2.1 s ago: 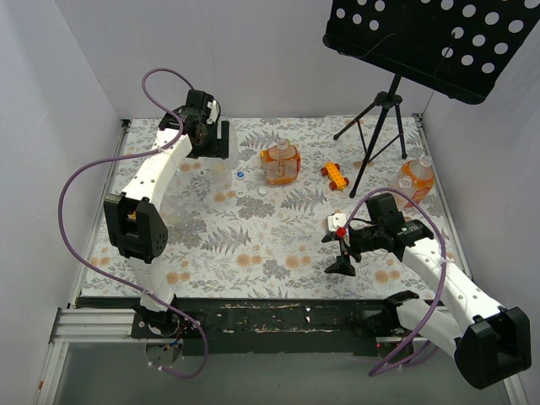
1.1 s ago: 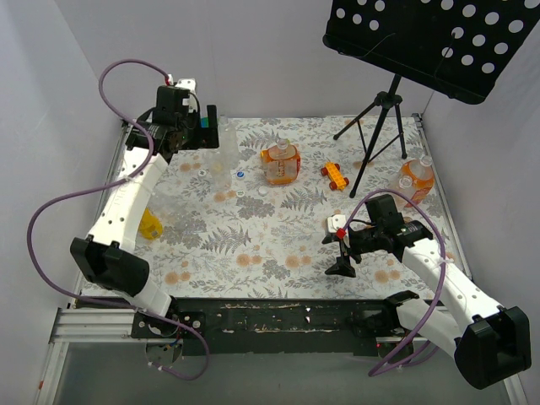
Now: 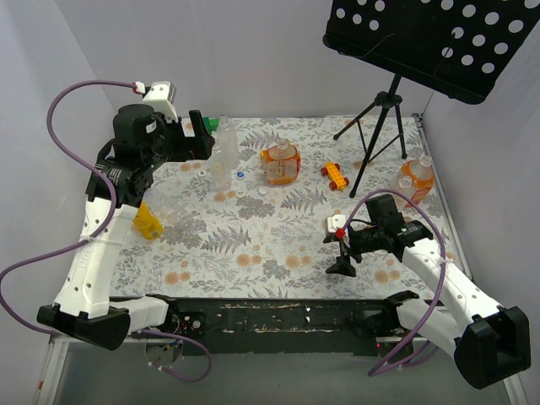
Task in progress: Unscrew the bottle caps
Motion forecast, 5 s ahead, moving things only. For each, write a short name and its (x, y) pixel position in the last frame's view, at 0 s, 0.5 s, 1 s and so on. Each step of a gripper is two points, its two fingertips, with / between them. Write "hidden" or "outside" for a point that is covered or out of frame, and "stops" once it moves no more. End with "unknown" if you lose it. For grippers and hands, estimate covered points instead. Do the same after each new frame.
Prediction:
robot's left gripper: (179, 139)/(213, 139) (181, 144)/(214, 144) (184, 156)/(215, 156) (182, 164)/(213, 163) (174, 169)/(205, 167) (135, 185)/(172, 175) (127, 190)/(164, 178) (131, 199)/(166, 186) (133, 200)/(168, 187) (135, 194)/(169, 180) (124, 195)/(155, 179)
robot's right gripper: (325, 270)/(323, 242) (325, 270)/(323, 242) (325, 270)/(323, 242) (325, 270)/(323, 242) (324, 271)/(322, 242) (324, 272)/(321, 242) (324, 274)/(321, 245) (323, 272)/(321, 242) (322, 268)/(320, 239) (315, 252)/(312, 223) (315, 258)/(311, 231)

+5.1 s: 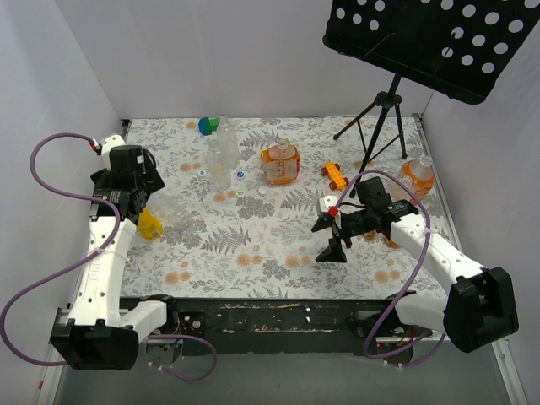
yellow juice bottle with white cap: (145, 219) (145, 219) (142, 216) (139, 198) (197, 195) (241, 231) (282, 243) (293, 230) (306, 227) (308, 233) (315, 245)
robot's left gripper: (120, 196)/(147, 181) (116, 202)/(134, 191) (121, 199)/(131, 193) (104, 171)/(116, 165) (179, 164)/(190, 164) (233, 197)/(241, 201) (280, 209)/(289, 214) (290, 198)/(300, 201) (299, 193)/(309, 195) (301, 192)/(310, 193) (276, 181)/(304, 190)
robot's right gripper: (315, 258)/(311, 231) (315, 259)/(311, 231) (315, 259)/(311, 231) (315, 259)/(310, 231) (317, 263)/(311, 234) (321, 269)/(313, 239) (310, 263)/(301, 233) (300, 243)/(301, 216) (296, 237)/(299, 213) (298, 234)/(299, 222) (308, 255)/(305, 238)

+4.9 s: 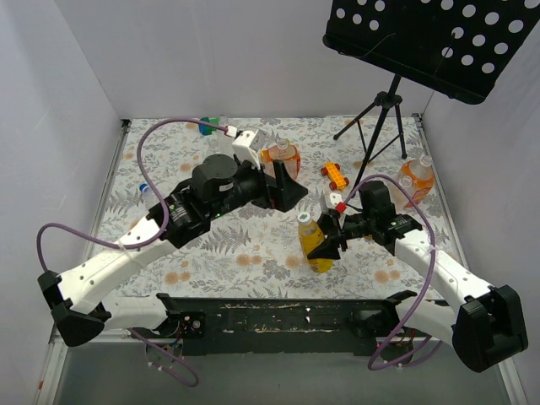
yellow juice bottle with white cap: (314, 245) (322, 251) (325, 254) (326, 256) (326, 257) (323, 255) (325, 255) (325, 256) stops
robot's left gripper: (279, 182)/(308, 189) (270, 213)/(285, 246) (299, 220)/(304, 251) (307, 234)/(309, 248) (306, 236)/(310, 243) (298, 236)/(306, 234) (257, 220)/(274, 238) (278, 229)/(286, 267) (299, 233)/(302, 268) (309, 237)/(310, 259) (309, 241)/(311, 250)
robot's right gripper: (306, 254)/(304, 237) (317, 262)/(313, 244) (319, 267)/(315, 249) (319, 267)/(315, 249) (319, 267)/(315, 249) (317, 265)/(313, 246) (320, 266)/(316, 248) (320, 267)/(316, 249) stops

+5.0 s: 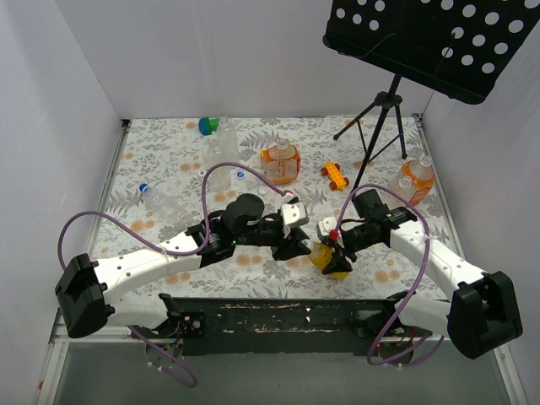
robot's left gripper: (309, 241)/(311, 250) (303, 241)/(309, 239) (290, 238)/(311, 236) (267, 221)/(287, 245) (274, 224)/(286, 259) (284, 227)/(292, 263) (291, 228)/(296, 264) (296, 225)/(299, 261) (305, 234)/(306, 260) (308, 244)/(308, 251) (303, 241)/(308, 245)

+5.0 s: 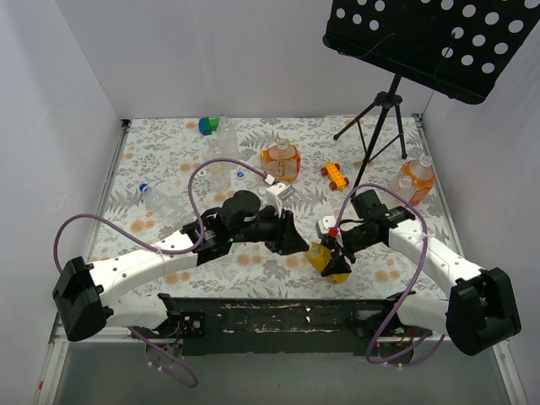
robot's left gripper: (303, 241)/(308, 245) (301, 243)/(307, 243) (292, 236)/(311, 242) (277, 227)/(296, 244) (274, 225)/(294, 243) (274, 228)/(288, 256) (277, 230)/(285, 265) (277, 232)/(285, 267) (275, 234)/(282, 270) stops

